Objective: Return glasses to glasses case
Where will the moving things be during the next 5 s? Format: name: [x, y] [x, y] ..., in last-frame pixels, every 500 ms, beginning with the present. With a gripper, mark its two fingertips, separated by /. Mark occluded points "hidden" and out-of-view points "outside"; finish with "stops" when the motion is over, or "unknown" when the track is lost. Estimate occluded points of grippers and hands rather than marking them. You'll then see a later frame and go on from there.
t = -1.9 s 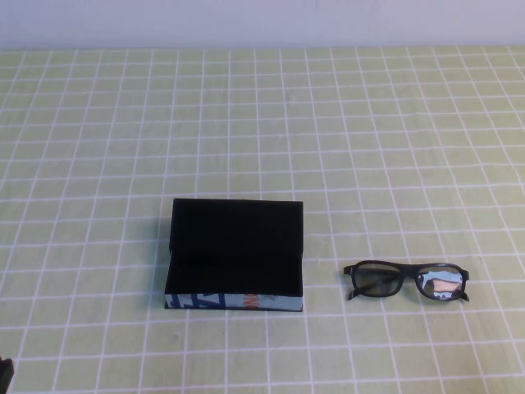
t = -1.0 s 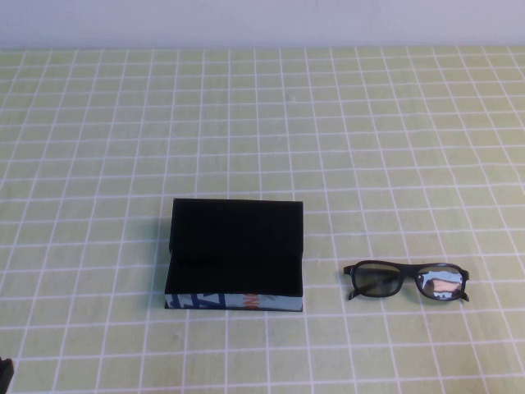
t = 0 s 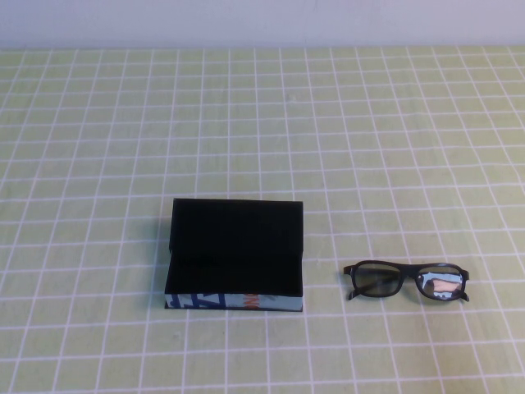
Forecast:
black-framed glasses: [407, 281] [407, 281] [407, 281] [407, 281] [407, 281] [407, 281] [409, 285] [347, 222] [299, 206] [272, 232] [245, 257]
robot's right gripper: outside outside outside outside [417, 251]/[422, 244] [401, 281]/[414, 252] [398, 289]/[405, 269] [374, 201]/[375, 199] [242, 230]/[243, 227] [229, 257]/[229, 255] [229, 257]/[231, 245]

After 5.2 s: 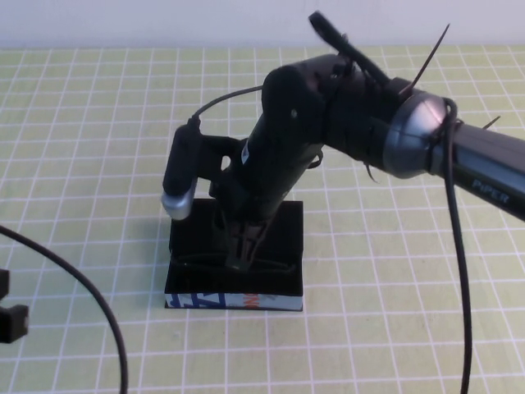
black-framed glasses: [234, 268] [233, 272] [233, 277] [233, 280] [231, 277] [232, 278] [235, 281] stops
robot's left gripper: outside [21, 292]/[21, 292] [21, 295]/[21, 295] [21, 295]/[21, 295] [21, 295]/[21, 295] [21, 296]/[21, 296] [21, 297]/[21, 297] [50, 300]/[50, 300] [156, 310]/[156, 310] [202, 327]/[202, 327] [205, 321]/[205, 321]
robot's right gripper: [221, 244]/[223, 233] [216, 271]/[217, 266] [222, 277]/[224, 270] [225, 277]/[225, 275] [222, 279]/[223, 277] [224, 279]/[225, 276] [225, 280]/[228, 263] [221, 233]/[221, 232] [288, 166]/[288, 166] [287, 183]/[287, 183] [263, 199]/[263, 199]

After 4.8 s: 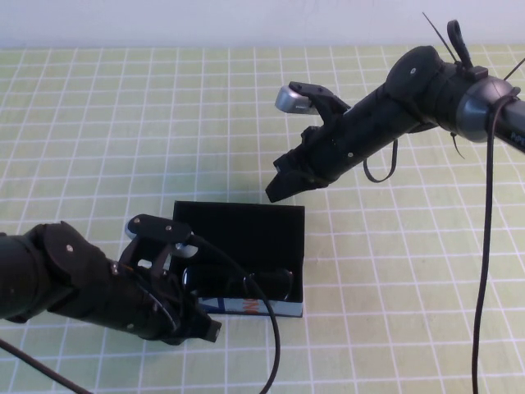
black glasses case: [235, 259] [235, 259] [236, 262] [236, 264] [233, 291] stops
robot's left gripper: [205, 326]/[205, 326] [205, 320]/[205, 320] [206, 318]/[206, 318] [206, 318]/[206, 318] [208, 320]/[208, 320] [113, 317]/[113, 317] [61, 287]/[61, 287] outside outside outside outside
robot's right gripper: [271, 195]/[271, 195] [264, 198]/[264, 198] [257, 209]/[257, 209] [245, 211]/[245, 211] [224, 256]/[224, 256] [211, 279]/[211, 279] [224, 281]/[224, 281] [235, 180]/[235, 180] [386, 24]/[386, 24] outside outside

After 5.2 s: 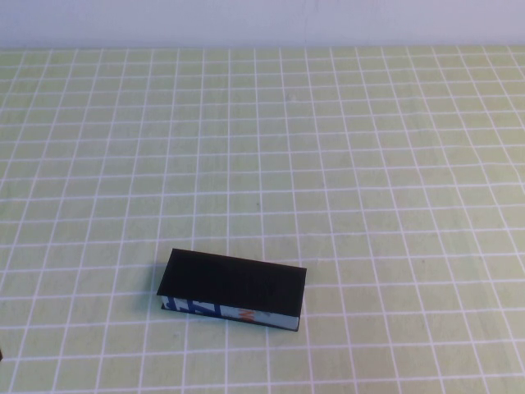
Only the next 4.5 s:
robot's left gripper: outside outside outside outside [4, 371]/[4, 371] stops

